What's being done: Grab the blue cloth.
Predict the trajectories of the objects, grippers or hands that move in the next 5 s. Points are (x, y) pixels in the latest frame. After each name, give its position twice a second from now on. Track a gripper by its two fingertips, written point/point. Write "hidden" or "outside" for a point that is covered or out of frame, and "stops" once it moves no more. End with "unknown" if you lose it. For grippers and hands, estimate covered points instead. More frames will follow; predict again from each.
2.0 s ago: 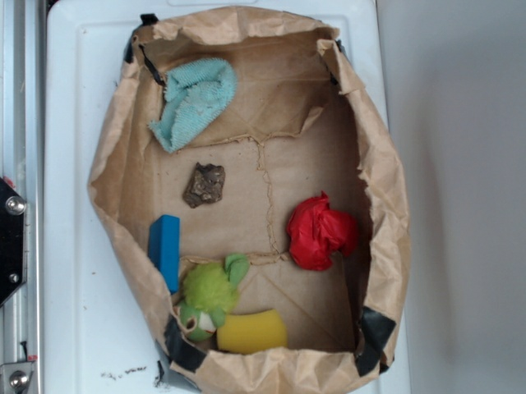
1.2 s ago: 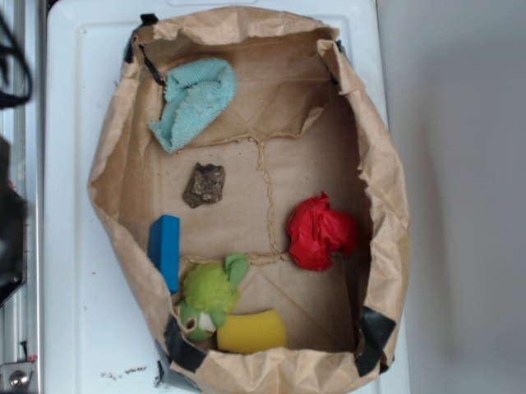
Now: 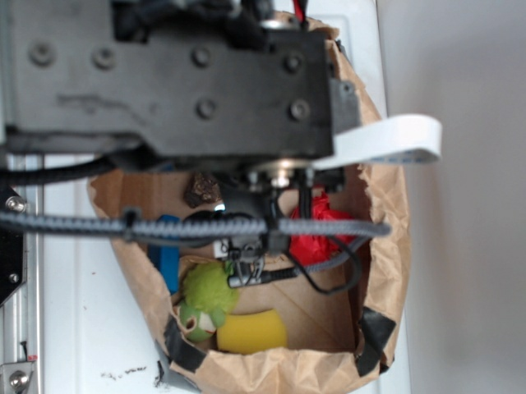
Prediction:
robot's right gripper: (241, 122)/(251, 214) (243, 117)/(253, 206) (236, 119)/(247, 207) (221, 111)/(245, 191) (228, 106)/(264, 182) (247, 104)/(294, 171) (235, 102)/(282, 165) (213, 106)/(264, 165) (222, 98)/(276, 148) (211, 97)/(265, 145) (210, 93)/(264, 139)

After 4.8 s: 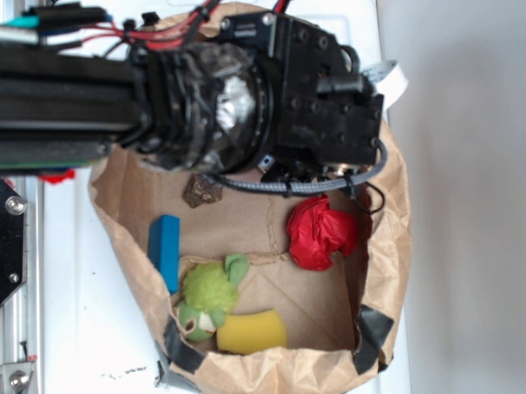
light blue cloth: hidden hidden (193, 102) (193, 102) (194, 103) (210, 101) hidden hidden hidden (278, 125) (249, 146)
brown rock: (204, 185) (204, 185) (204, 185) (204, 185) hidden hidden (186, 196) (186, 196) (186, 196) (186, 196) hidden
robot's right gripper: (210, 95)/(265, 142) (206, 91)/(261, 134) (194, 91)/(252, 130) (184, 94)/(240, 135) (128, 111)/(176, 144) (184, 120)/(202, 133) (222, 119)/(237, 133) (280, 122)/(291, 141) (266, 119)/(275, 141) (228, 119)/(236, 143) (201, 141)/(206, 167)

